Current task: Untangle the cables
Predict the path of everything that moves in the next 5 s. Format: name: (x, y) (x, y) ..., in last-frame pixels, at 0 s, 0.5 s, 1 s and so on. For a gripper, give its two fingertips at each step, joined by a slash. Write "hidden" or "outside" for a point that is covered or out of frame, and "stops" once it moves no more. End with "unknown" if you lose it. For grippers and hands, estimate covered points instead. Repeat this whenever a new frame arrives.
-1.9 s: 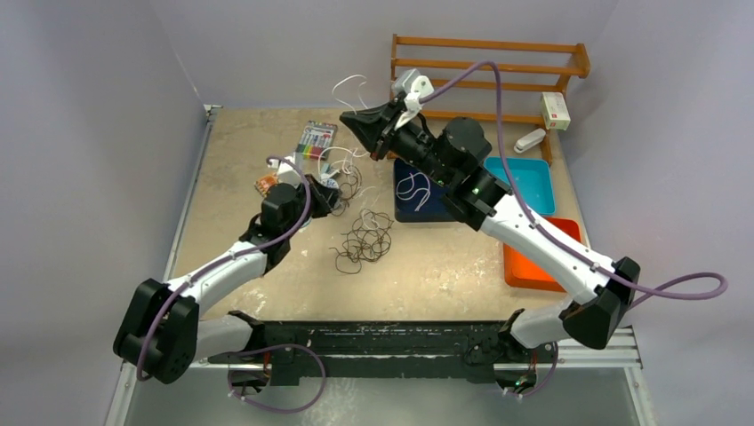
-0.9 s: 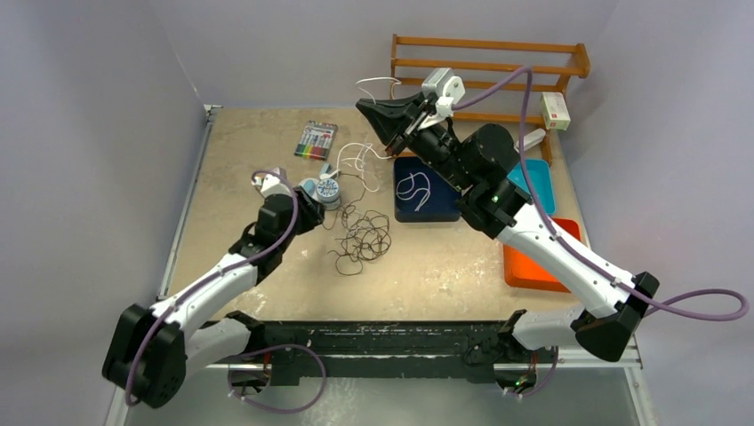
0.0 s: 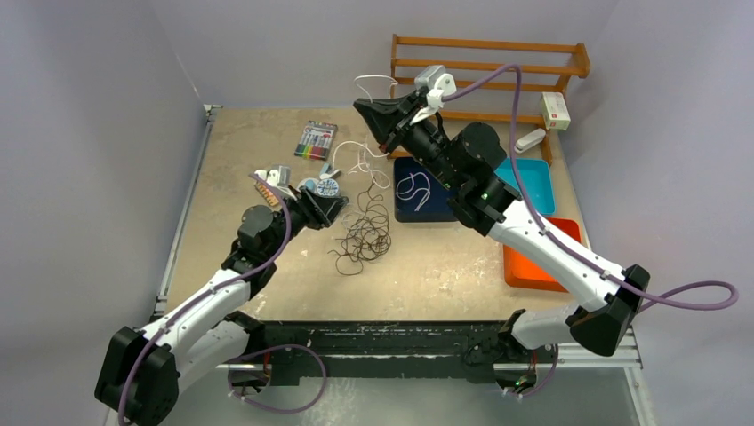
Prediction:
white cable: (365, 145) (360, 138) (352, 147) (354, 159) (356, 169) (354, 168) (352, 159) (368, 154) (374, 154) (374, 158) (371, 165)
robot's left gripper: (335, 196)/(346, 197) (340, 194)/(350, 196) (325, 185)/(335, 185) (340, 192)/(350, 195) (362, 200)/(371, 207) (365, 194)/(370, 197) (360, 199)/(360, 199) (339, 234)/(340, 234) (322, 205)/(337, 204) (324, 196)/(339, 198) (331, 176)/(346, 182)
robot's right gripper: (356, 100)/(356, 100) (348, 97)/(348, 97) (336, 110)/(336, 110) (333, 131)/(333, 131) (332, 135)/(332, 135) (330, 137)/(330, 137) (332, 131)/(332, 131) (347, 116)/(347, 116) (355, 110)/(355, 110) (357, 125)/(357, 125) (353, 138)/(353, 138)

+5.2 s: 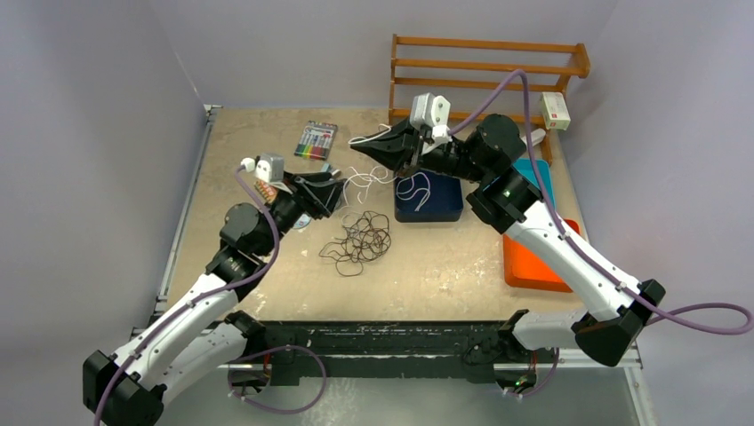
white cable: (370, 168) (364, 170) (365, 161) (381, 149) (396, 137) (416, 131) (434, 134) (417, 134) (431, 137) (432, 150) (441, 153)
robot's left gripper: (331, 172)/(346, 179) (344, 168)/(350, 170) (327, 163)/(328, 163) (315, 172)/(316, 171) (307, 189)/(308, 188) (302, 198)/(303, 197) (301, 196)/(303, 196) (331, 183)/(332, 182) (399, 153)/(400, 153) (408, 165)/(409, 165) (400, 164)/(402, 164)
robot's right gripper: (352, 142)/(352, 142) (349, 147)/(349, 147) (356, 138)/(356, 138) (391, 112)/(391, 112) (423, 95)/(423, 95) (452, 85)/(452, 85) (489, 88)/(489, 88) (461, 69)/(461, 69) (440, 116)/(440, 116) (432, 136)/(432, 136) (446, 142)/(446, 142)

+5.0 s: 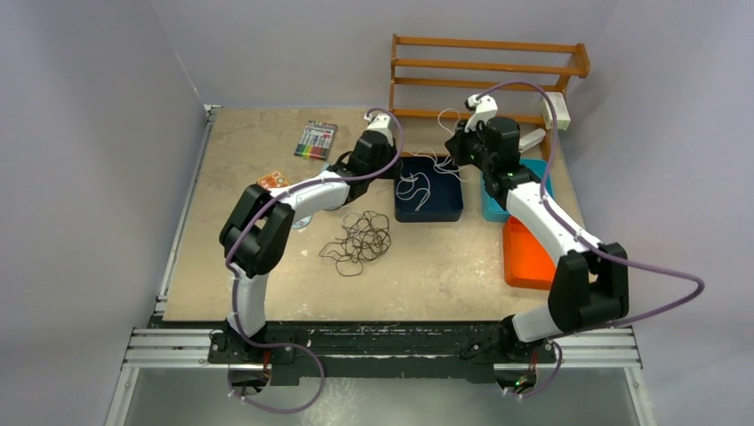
white cable: (441, 153) (437, 146) (429, 158) (427, 169) (425, 177) (423, 183) (422, 187) (425, 188) stops
robot's left gripper: (401, 164)/(402, 164) (399, 162)/(400, 162) (395, 166)/(397, 166) (408, 167)/(409, 167) (400, 174)/(410, 175) (385, 159)/(406, 161) (359, 151)/(382, 151) (347, 168)/(369, 168) (341, 180)/(363, 179) stops
robot's right gripper: (446, 143)/(446, 143) (445, 134)/(445, 134) (437, 151)/(437, 151) (439, 168)/(439, 168) (438, 175)/(438, 175) (438, 176)/(438, 175) (423, 189)/(426, 188) (423, 163)/(438, 156) (432, 164)/(443, 160) (447, 170)/(461, 168) (451, 171)/(458, 170)

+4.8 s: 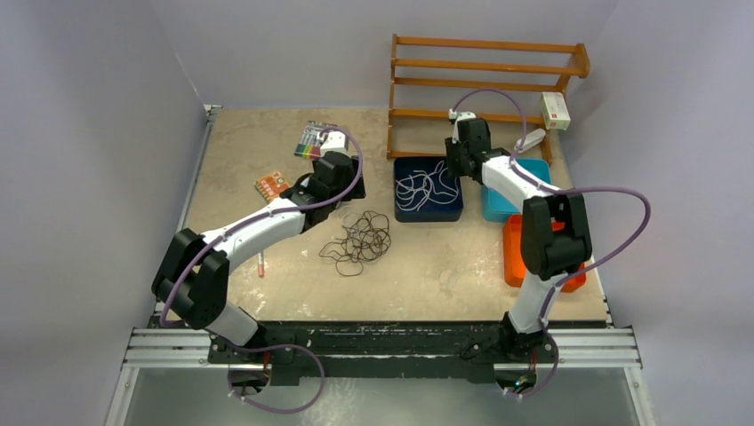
white cable: (356, 224) (356, 224) (356, 224) (356, 224) (356, 224) (356, 224) (356, 224) (356, 224) (356, 224) (351, 210) (352, 203)
robot's left gripper: (339, 183)/(361, 182) (339, 183)/(361, 182) (339, 184)/(360, 183) (336, 186)/(358, 185) (330, 189)/(353, 188) (328, 202)/(349, 201) (325, 208)/(344, 206) (332, 207)/(345, 206) (339, 206)/(340, 205) (333, 179)/(334, 179) (335, 172)/(336, 172)
robot's right gripper: (452, 169)/(460, 168) (452, 170)/(454, 169) (449, 168)/(449, 168) (439, 182)/(439, 182) (437, 155)/(449, 152) (438, 158)/(450, 155) (436, 161)/(448, 157) (434, 161)/(447, 157) (432, 161)/(445, 158) (413, 155)/(429, 147) (370, 170)/(385, 152)

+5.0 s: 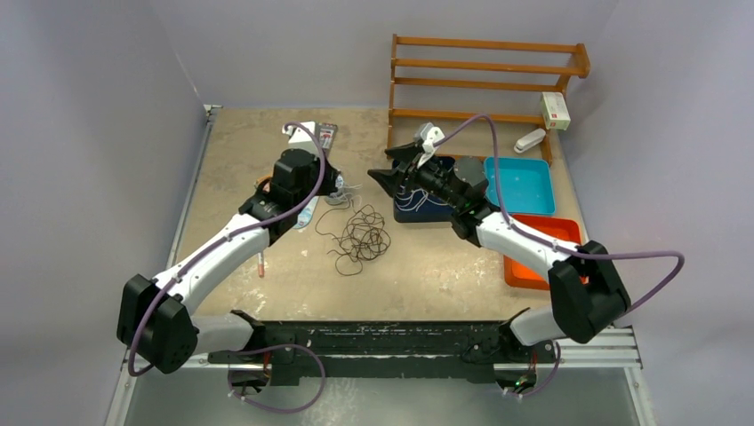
tangled dark cable: (358, 238) (358, 237) (358, 234) (361, 226) (359, 226) (357, 234) (359, 237) (361, 237) (363, 238) (363, 238) (357, 221)
white cable: (352, 202) (352, 200) (350, 191) (342, 166) (335, 147) (326, 139) (312, 136) (305, 134) (304, 135) (306, 137) (309, 142)
robot's left gripper: (335, 172)/(337, 172) (339, 170)/(341, 170) (340, 154)/(342, 154) (330, 116)/(332, 116) (311, 84)/(313, 84) (289, 67)/(291, 67) (267, 68)/(269, 67) (246, 67)/(248, 67) (246, 67)/(248, 67) (247, 69)/(249, 69) (254, 87)/(257, 87)
robot's right gripper: (368, 171)/(383, 152) (347, 176)/(359, 159) (339, 159)/(348, 150) (336, 174)/(343, 166) (346, 202)/(351, 197) (348, 224)/(349, 222) (352, 227)/(360, 216) (360, 232)/(370, 219) (352, 201)/(367, 182) (343, 199)/(347, 196) (343, 159)/(343, 159)

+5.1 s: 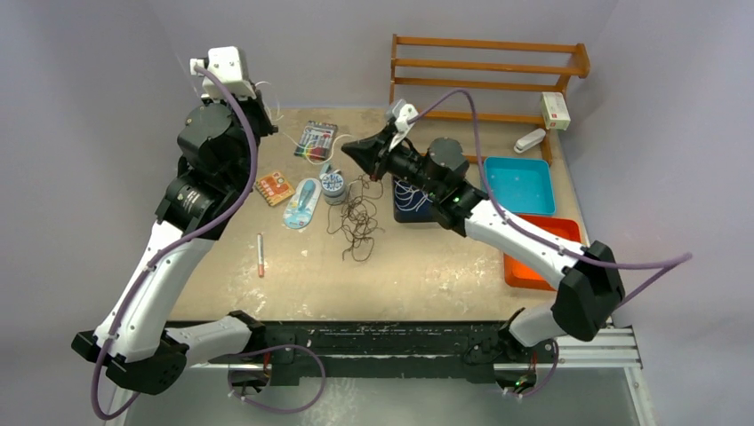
tangled dark cable: (356, 218) (358, 213) (353, 224) (348, 236) stops
white cable: (310, 144) (320, 139) (339, 150) (357, 161) (356, 146) (406, 142) (405, 149) (420, 166) (414, 181) (413, 188) (413, 189)
robot's left gripper: (256, 89)/(258, 89) (261, 105)/(264, 105) (267, 117)/(269, 117) (290, 164)/(311, 161) (290, 166)/(311, 162) (321, 171)/(340, 170) (323, 171)/(341, 170) (320, 172)/(338, 171) stops
robot's right gripper: (343, 146)/(343, 146) (343, 124)/(343, 124) (331, 140)/(331, 140) (343, 126)/(343, 126) (351, 116)/(351, 116) (408, 107)/(408, 107) (426, 116)/(426, 116) (427, 134)/(427, 134) (425, 163)/(425, 163) (418, 191)/(422, 191) (417, 171)/(437, 167)

